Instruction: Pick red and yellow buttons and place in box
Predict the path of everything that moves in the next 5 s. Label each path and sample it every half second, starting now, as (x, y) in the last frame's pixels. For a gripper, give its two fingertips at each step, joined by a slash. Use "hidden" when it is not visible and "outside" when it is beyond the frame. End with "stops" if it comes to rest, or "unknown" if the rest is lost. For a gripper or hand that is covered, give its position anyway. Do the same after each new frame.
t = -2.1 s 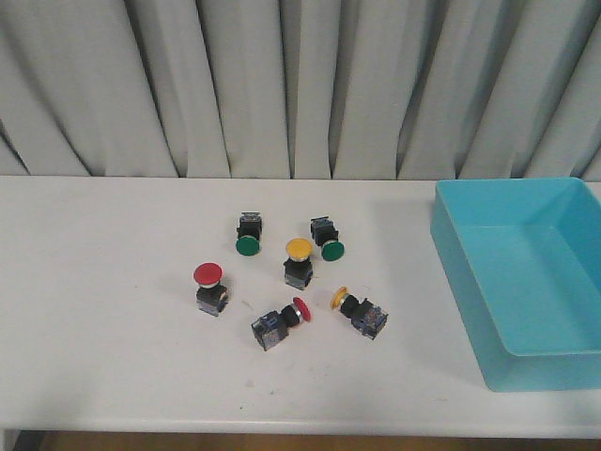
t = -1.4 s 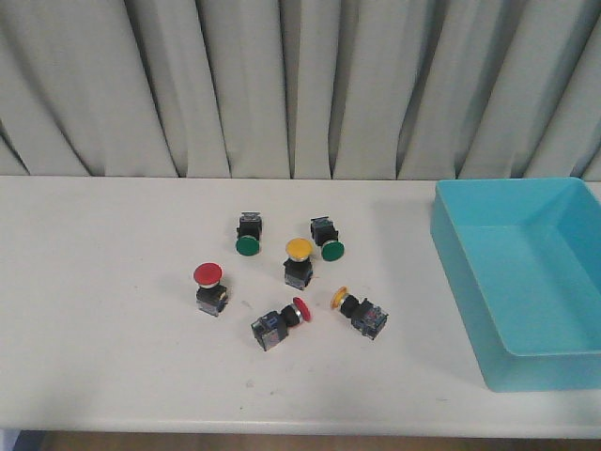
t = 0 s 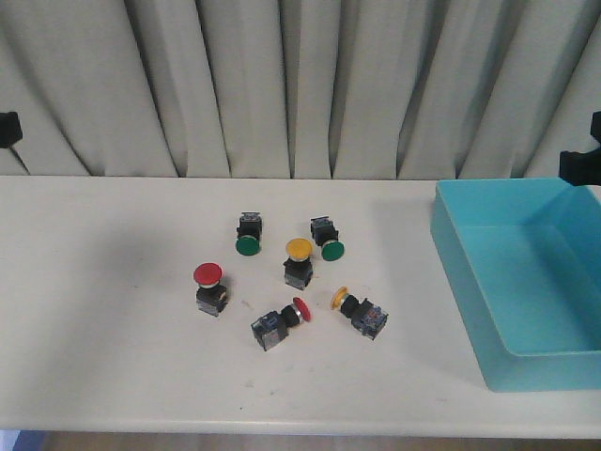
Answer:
red mushroom push button: (210, 288) (210, 288) (210, 288) (210, 288) (210, 288) (210, 288) (211, 262) (245, 212) (315, 204) (350, 220) (362, 215)
robot's left gripper: outside outside/(27, 93) (102, 109)/(153, 118) (194, 220)/(232, 232) (200, 261)/(235, 273) (198, 278)/(233, 290) (199, 276)/(218, 284) (217, 178)/(239, 184) (311, 185)/(331, 187) (351, 203)/(372, 204) (353, 204)/(373, 207)
robot's right gripper: (598, 126)/outside (562, 136)/outside (556, 149)/outside (546, 164)/outside (545, 167)/outside (545, 167)/outside (538, 170)/(599, 162) (398, 235)/(438, 195) (344, 254)/(379, 209) (345, 248)/(377, 207) (352, 240)/(367, 221)

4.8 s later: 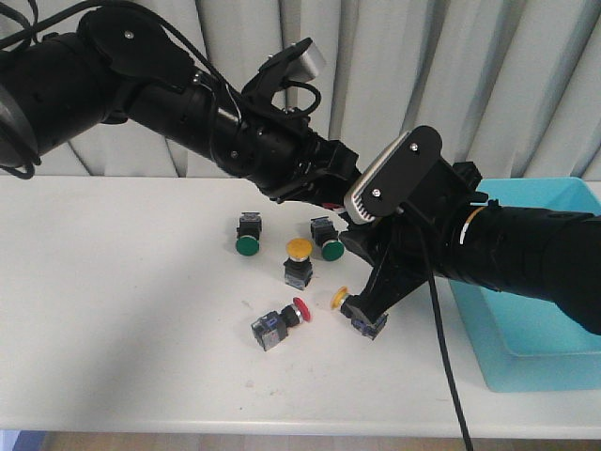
red mushroom push button: (351, 220) (374, 210) (460, 202) (551, 209) (516, 258) (495, 287) stops
robot's left gripper: (352, 205)/(373, 206) (353, 203)/(373, 208) (323, 182)/(353, 200) (191, 136)/(204, 143) (195, 140)/(199, 142) (198, 129)/(205, 133) (224, 137)/(264, 158) (276, 216)/(310, 236) (293, 227)/(325, 246) (287, 247)/(318, 264) (293, 250)/(311, 260)
robot's right gripper: (352, 239)/(367, 221) (353, 239)/(368, 220) (446, 202)/(466, 192) (528, 243)/(549, 242) (497, 295)/(516, 294) (485, 267)/(527, 266) (528, 177)/(578, 176) (543, 160)/(597, 158) (534, 157)/(587, 156) (532, 157)/(584, 156) (526, 160)/(577, 156)

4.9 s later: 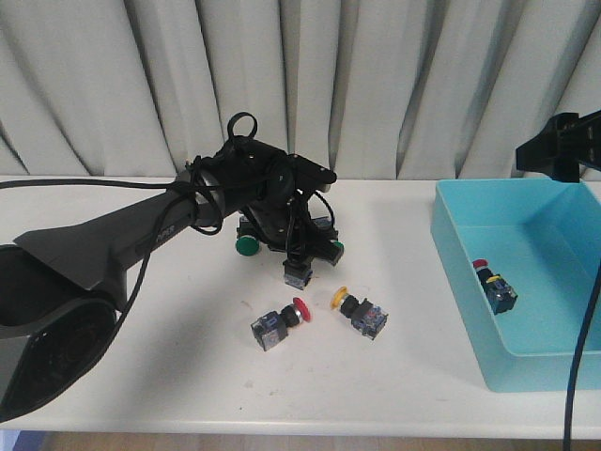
yellow mushroom push button: (299, 263) (299, 215) (300, 168) (311, 159) (323, 169) (371, 143) (429, 111) (488, 79) hidden (556, 238) (541, 267)
robot's left gripper: (292, 251)/(311, 261) (291, 189)/(313, 198) (270, 120)/(297, 129) (293, 143)/(320, 148) (310, 141)/(337, 144) (312, 142)/(337, 148) (302, 148)/(339, 163) (132, 12)/(180, 45) outside stops
robot's right gripper: (529, 160)/(580, 158) (429, 205)/(466, 182) (348, 232)/(375, 197) (320, 208)/(348, 172) (317, 189)/(330, 173) (314, 195)/(327, 178) (335, 203)/(348, 187) (424, 115)/(446, 104) (598, 150)/outside (545, 258)/(565, 258) (529, 297)/(548, 298)

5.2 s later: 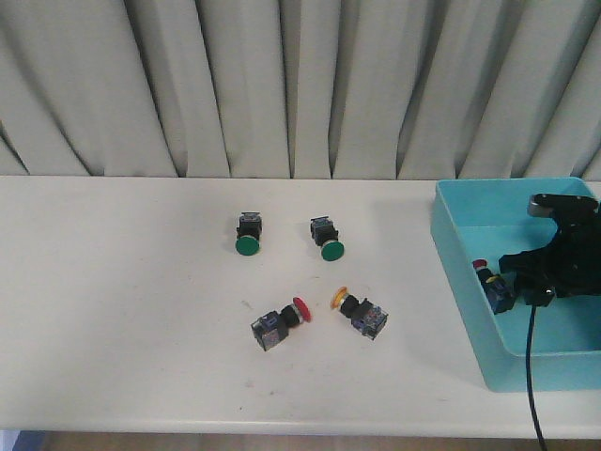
robot's left gripper: outside outside outside outside (80, 7)/(80, 7) outside outside outside outside outside outside
robot's right gripper: (522, 292)/(553, 294) (544, 120)/(584, 121) outside outside stops

